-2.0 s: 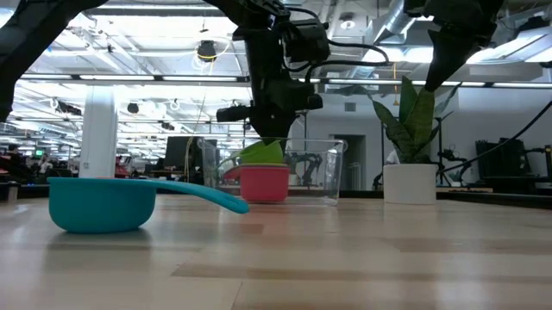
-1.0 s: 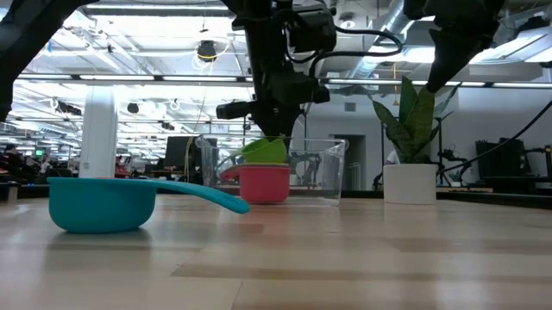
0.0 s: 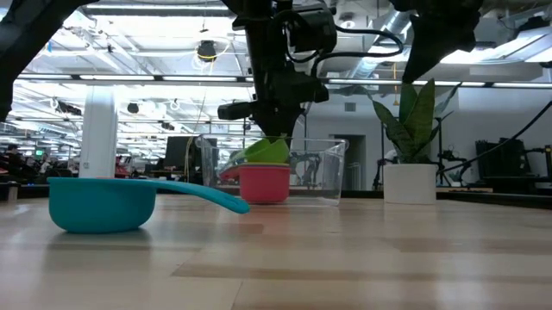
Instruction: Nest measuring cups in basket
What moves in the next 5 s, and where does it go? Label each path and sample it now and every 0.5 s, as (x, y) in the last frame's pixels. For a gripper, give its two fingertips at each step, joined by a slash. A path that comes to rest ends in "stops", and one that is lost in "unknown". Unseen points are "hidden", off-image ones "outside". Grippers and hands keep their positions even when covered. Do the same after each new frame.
green measuring cup: (263, 153) (260, 173) stops
robot's left gripper: (285, 152)/(281, 154) (279, 143)/(264, 150) (233, 92)/(224, 97) (231, 90)/(224, 82) (233, 138)/(230, 137) (216, 165)/(216, 165) (227, 170)/(227, 170) (226, 141)/(226, 141) (128, 53)/(128, 53) (145, 87)/(145, 87) (147, 145)/(140, 140)
robot's right gripper: (407, 80)/(408, 80) (414, 84)/(415, 84) (412, 83)/(413, 83) (393, 73)/(394, 74) (396, 75)/(397, 76) (403, 79)/(403, 80) (405, 80)/(406, 80) (405, 80)/(406, 81) (404, 82)/(405, 82) (401, 82)/(402, 82) (407, 85)/(408, 85)

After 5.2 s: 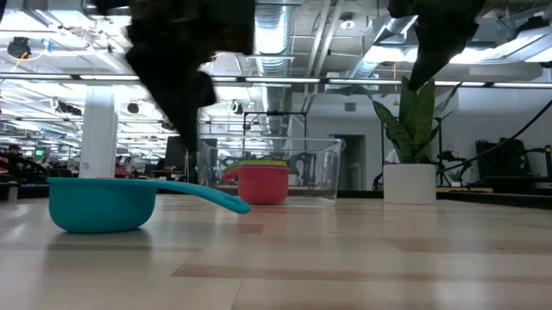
teal measuring cup: (121, 203) (121, 203) (117, 205) (126, 206) (134, 206) (134, 206) (134, 206) (134, 206) (134, 206) (139, 203) (146, 200)
robot's left gripper: (192, 149)/(188, 146) (168, 139)/(168, 139) (233, 202)/(233, 202) (239, 157)/(239, 157) (123, 104)/(120, 101) (22, 64)/(1, 58) (77, 91)/(64, 90) (150, 55)/(138, 46) (151, 70)/(122, 50) (147, 147)/(94, 136) (139, 226)/(85, 235)
robot's right gripper: (413, 88)/(414, 88) (415, 89)/(415, 89) (418, 90)/(418, 90) (418, 90)/(418, 90) (418, 90)/(418, 90) (444, 91)/(444, 90) (444, 59)/(444, 59) (437, 45)/(438, 46) (442, 50)/(443, 51) (448, 54)/(449, 55) (451, 56)/(451, 56)

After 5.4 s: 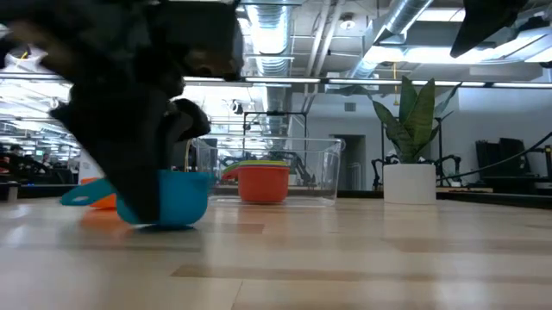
teal measuring cup: (151, 197) (250, 53) (249, 117) (260, 138) (258, 147) (259, 163) (259, 169) stops
orange measuring cup: (111, 193) (111, 193) (111, 193) (111, 193) (111, 193) (111, 193) (111, 193) (111, 193) (111, 193) (111, 193) (153, 159)
robot's left gripper: (156, 221)/(153, 222) (269, 45)/(269, 45) (247, 128)/(247, 128) (268, 146)/(268, 146) (257, 152)/(256, 152) (260, 152)/(256, 152) (246, 135)/(239, 135) (130, 123)/(121, 116) (87, 162)/(73, 162) (96, 176)/(80, 177) (104, 199)/(100, 199)

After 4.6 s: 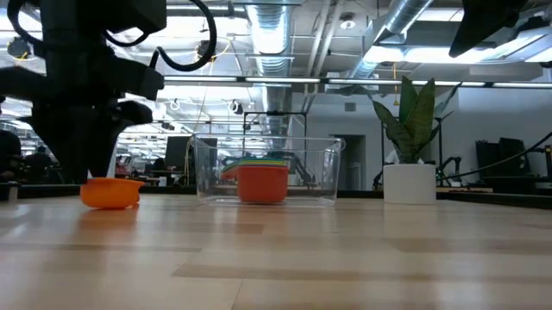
orange measuring cup: (111, 193) (163, 151) (231, 80) (255, 93) (260, 144) (257, 162) (256, 165) (254, 165) stops
robot's left gripper: (98, 181)/(81, 183) (130, 186)/(129, 186) (263, 43)/(263, 43) (258, 98)/(258, 98) (267, 146)/(267, 146) (267, 149)/(268, 150) (237, 135)/(236, 136) (208, 156)/(208, 156) (210, 149)/(210, 149) (86, 38)/(86, 38) outside

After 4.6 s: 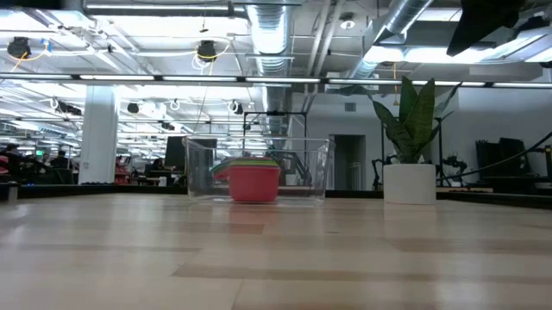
purple measuring cup: hidden hidden hidden hidden hidden (17, 201) (249, 98) (284, 72) (232, 104) (171, 145) (131, 181)
robot's left gripper: (16, 8)/(16, 8) outside outside outside outside outside (253, 114)/(253, 114) (275, 94)/(275, 94) (251, 106)/(251, 106) (143, 155)/(143, 155) (85, 203)/(89, 202)

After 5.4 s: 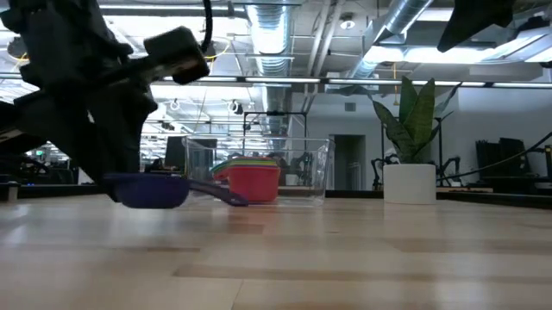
purple measuring cup: (164, 190) (166, 191) (165, 202) (172, 208) stops
robot's left gripper: (125, 198)/(131, 195) (119, 200)/(125, 198) (133, 204)/(151, 197) (139, 169)/(182, 141) (264, 166)/(286, 139) (295, 174)/(296, 174) (257, 217)/(257, 217) (217, 218)/(217, 218) (196, 165)/(196, 165) (69, 149)/(69, 149) (48, 178)/(48, 178)
robot's right gripper: (440, 49)/(441, 50) (441, 49)/(442, 50) (442, 49)/(442, 50) (440, 49)/(441, 50) (439, 47)/(440, 48) (442, 48)/(443, 49) (442, 48)/(442, 49) (440, 46)/(440, 48) (440, 46)/(440, 48) (436, 45)/(437, 47) (431, 67)/(432, 67)

